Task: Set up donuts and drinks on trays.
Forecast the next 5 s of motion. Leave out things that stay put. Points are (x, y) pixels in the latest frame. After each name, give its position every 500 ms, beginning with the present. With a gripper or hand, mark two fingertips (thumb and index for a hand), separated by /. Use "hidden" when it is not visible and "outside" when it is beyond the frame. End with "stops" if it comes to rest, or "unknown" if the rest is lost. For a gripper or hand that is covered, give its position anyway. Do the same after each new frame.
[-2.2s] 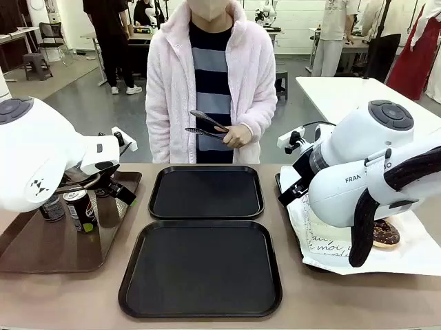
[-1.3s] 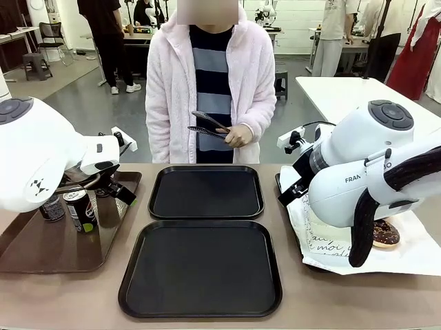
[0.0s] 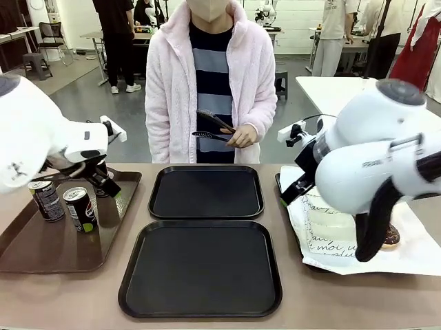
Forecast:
red glazed donut: hidden (358, 188) (358, 188) (358, 188) (358, 188) (358, 188) (358, 188) (358, 188) (358, 188) (355, 185) (351, 178)
metal tongs: (220, 129) (220, 129) (218, 130) (220, 129) (220, 129) (220, 131) (270, 140) (320, 149) (371, 158) (366, 160) (360, 160)
hand on the right: (221, 130)/(227, 144) (221, 129)/(227, 144) (219, 129)/(226, 145) (221, 126)/(227, 144) (224, 123)/(227, 143) (223, 124)/(227, 144) (270, 132)/(279, 147) (317, 141)/(330, 150) (364, 149)/(381, 153) (362, 151)/(376, 154) (356, 152)/(369, 154)
robot's left gripper: (117, 196)/(94, 180) (81, 211)/(63, 188) (80, 211)/(62, 190) (49, 171)/(40, 181) outside outside outside outside stops
robot's right gripper: (308, 187)/(285, 203) (356, 208)/(331, 225) (357, 207)/(332, 224) (395, 203)/(386, 195) outside outside outside outside stops

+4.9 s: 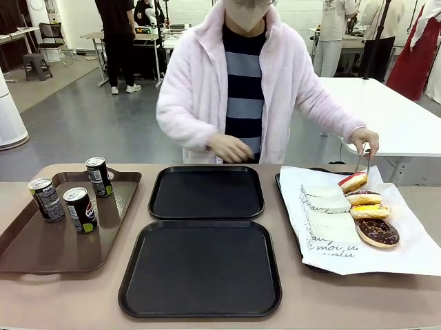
red glazed donut: (354, 182) (342, 159) (300, 142) (225, 154) (215, 176) (221, 201) (229, 230) (238, 260) (244, 278) stops
white printed paper holder: (324, 193) (324, 193) (248, 170) (214, 171) (214, 191) (223, 215) (231, 241) (239, 268) (244, 284) stops
metal tongs: (363, 162) (347, 151) (308, 140) (259, 141) (255, 140) (264, 139) (259, 141) (250, 143) (236, 142) (234, 138) (255, 140)
hand on the left: (247, 149)/(253, 157) (306, 182)/(303, 191) (234, 155)/(235, 171) (197, 153)/(200, 166) (196, 173)/(198, 187) (203, 198)/(203, 213) (194, 185)/(194, 196) (180, 161)/(181, 168) (166, 147)/(168, 152) stops
hand on the right: (360, 153)/(372, 155) (343, 146)/(354, 146) (308, 133)/(318, 143) (267, 134)/(266, 145) (261, 135)/(260, 147) (263, 137)/(266, 150) (257, 139)/(261, 152) (249, 141)/(252, 154) (235, 141)/(239, 155) (233, 139)/(236, 153) (254, 139)/(260, 152)
robot's left gripper: outside outside outside (15, 144)/outside (70, 164)/(36, 170) (82, 181)/(47, 182) (81, 177)/(46, 179) (84, 184)/(48, 185) (91, 192)/(55, 197) (89, 204)/(63, 206) (84, 206)/(69, 207)

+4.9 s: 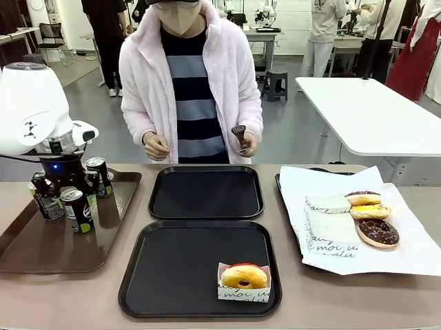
black Pepsi can: (77, 210) (74, 204) (61, 179) (64, 180) (110, 196) (146, 216) (160, 232) (160, 239) stops
white and chocolate iced donut: (363, 199) (363, 199) (363, 199) (361, 193) (351, 160) (331, 145) (299, 134) (235, 140) (211, 151) (220, 169) (231, 185)
white printed paper holder: (327, 206) (327, 206) (327, 206) (327, 206) (327, 206) (325, 206) (283, 185) (219, 168) (206, 165) (221, 180) (233, 194)
metal tongs: (242, 139) (311, 146) (380, 159) (387, 160) (363, 146) (337, 138) (310, 134) (266, 139) (245, 145) (256, 139) (264, 134)
hand on the left: (167, 146)/(169, 151) (177, 145)/(179, 151) (184, 144)/(186, 151) (203, 150)/(206, 156) (273, 176)/(281, 185) (298, 191)/(306, 201) (267, 173)/(269, 183) (205, 153)/(206, 164) (193, 156)/(194, 165) (206, 168)/(208, 178) (208, 170)/(212, 180)
hand on the right: (241, 139)/(245, 152) (310, 142)/(325, 154) (378, 152)/(393, 162) (380, 156)/(390, 169) (360, 141)/(373, 148) (334, 134)/(346, 143) (311, 131)/(318, 142) (274, 135)/(272, 145) (254, 137)/(250, 146) (259, 138)/(258, 148) (263, 139)/(264, 149)
robot's left gripper: (88, 204)/(64, 206) (88, 197)/(65, 199) (71, 167)/(43, 169) (73, 168)/(45, 170) (124, 185)/(98, 185) (164, 210)/(140, 207) (174, 227)/(152, 222) (174, 234)/(152, 229) (179, 231)/(147, 223) (170, 210)/(133, 202) (158, 203)/(120, 195)

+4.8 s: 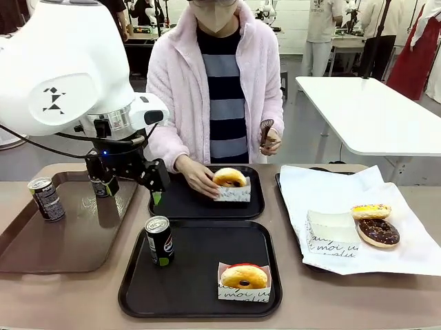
black Pepsi can: (47, 199) (47, 199) (47, 199) (47, 199) (47, 199) (47, 199) (47, 199) (47, 199) (47, 199) (48, 199) (54, 193)
white and chocolate iced donut: (229, 181) (234, 191) stops
yellow iced donut: (371, 212) (371, 212) (371, 212) (371, 212) (371, 212) (371, 212) (368, 204) (364, 190) (347, 171) (326, 150) (302, 137)
white printed paper holder: (232, 191) (236, 198) stops
white printed paper holder: (331, 223) (331, 223) (331, 223) (331, 223) (331, 223) (331, 223) (331, 223) (331, 223) (331, 223) (328, 223) (305, 210)
metal tongs: (267, 134) (261, 135) (245, 135) (233, 135) (258, 138) (332, 153) (372, 161) (375, 162) (355, 157) (322, 150) (300, 144)
hand on the left: (215, 176)/(219, 188) (197, 161)/(200, 168) (180, 148)/(181, 154) (170, 141)/(171, 147) (177, 141)/(178, 148) (186, 141)/(187, 148) (190, 140)/(191, 147) (191, 139)/(192, 146) (213, 137)/(217, 144) (270, 169)/(276, 177) (288, 191)/(291, 202)
hand on the right: (265, 139)/(266, 149) (259, 139)/(261, 150) (243, 140)/(246, 150) (232, 140)/(235, 151) (256, 140)/(259, 152) (329, 147)/(342, 156) (370, 152)/(388, 159) (374, 154)/(391, 161) (351, 151)/(366, 157) (314, 145)/(326, 152) (295, 140)/(302, 149)
robot's left gripper: (157, 201)/(119, 193) (157, 203)/(119, 195) (71, 171)/(29, 172) (37, 162)/outside (39, 164)/outside (56, 178)/(18, 180) (55, 184)/(19, 186) (61, 189)/(26, 192) (63, 194)/(29, 197) (53, 200)/(44, 201) (48, 199)/(48, 199)

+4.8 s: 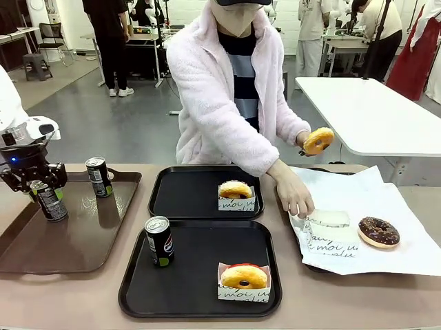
black Pepsi can: (50, 199) (60, 182) (70, 165) (105, 163) (136, 173) (92, 173) (70, 175) (71, 175) (74, 175) (110, 168) (122, 168)
yellow iced donut: (318, 141) (278, 132) (239, 123) (206, 139) (207, 151) (238, 173) stops
white printed paper holder: (326, 222) (275, 193) (224, 163) (205, 152) (208, 162) (236, 181) stops
metal tongs: (310, 147) (286, 138) (262, 129) (241, 133) (243, 131) (260, 126) (257, 127) (244, 125) (245, 123) (258, 124) (283, 130)
hand on the left: (307, 202)/(311, 212) (259, 175)/(262, 187) (210, 148)/(212, 161) (190, 138)/(192, 149) (194, 148)/(196, 159) (223, 171)/(227, 179) (187, 147)/(189, 153) (163, 138)/(165, 146) (163, 138)/(164, 144) (180, 135)/(181, 142) (287, 179)/(296, 192)
hand on the right: (302, 143)/(311, 152) (285, 135)/(288, 144) (267, 127)/(266, 137) (251, 125)/(247, 135) (254, 128)/(253, 139) (265, 126)/(272, 137) (260, 127)/(265, 140) (245, 125)/(252, 140) (245, 124)/(252, 138) (258, 125)/(263, 139) (273, 124)/(280, 139)
robot's left gripper: (54, 199)/(42, 200) (59, 179)/(37, 181) (72, 154)/(49, 155) (115, 162)/(94, 162) (146, 173)/(126, 171) (105, 172)/(87, 170) (79, 174)/(59, 172) (79, 175)/(60, 173) (83, 174)/(64, 172) (119, 169)/(103, 165) (127, 170)/(113, 165)

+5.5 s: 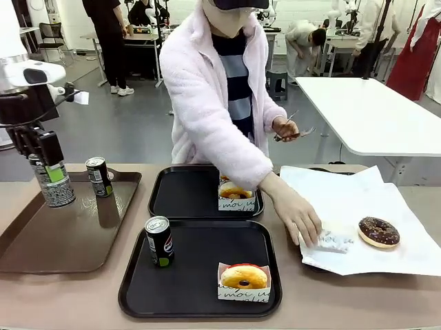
black Pepsi can: (52, 179) (54, 179) (61, 179) (67, 179) (96, 176) (124, 172) (128, 174) (98, 182) (84, 185) (101, 180) (145, 173)
chocolate sprinkle donut: (378, 232) (378, 232) (378, 235) (378, 238) (312, 177) (225, 123) (212, 151) (227, 202) (236, 232) stops
white printed paper holder: (329, 237) (215, 132) (205, 132) (194, 133) (202, 141) (209, 142) (214, 160) (228, 210) (236, 240) stops
metal tongs: (292, 129) (307, 155) (336, 178) (365, 201) (321, 160) (259, 114) (250, 118) (265, 120) (269, 123) (259, 128) (251, 128)
hand on the left: (320, 228)/(316, 243) (201, 133)/(205, 142) (190, 130)/(195, 140) (179, 126)/(184, 138) (186, 132)/(191, 143) (193, 131)/(197, 142) (197, 149)/(201, 161) (210, 194)/(213, 212) (207, 194)/(207, 210) (185, 140)/(179, 144) outside
hand on the right: (279, 124)/(287, 136) (291, 143)/(306, 157) (319, 167)/(333, 176) (348, 190)/(360, 194) (315, 151)/(322, 161) (268, 110)/(267, 121) (254, 113)/(252, 123) (258, 119)/(259, 130) (257, 124)/(260, 135) (249, 127)/(252, 138) (240, 128)/(244, 138)
robot's left gripper: (58, 180)/(45, 174) (60, 180)/(47, 174) (60, 183)/(47, 177) (71, 181)/(58, 174) (103, 178)/(89, 172) (132, 175)/(118, 170) (153, 172)/(139, 168) (122, 186)/(108, 181) (86, 188)/(74, 179) (107, 180)/(93, 172) (159, 171)/(142, 165)

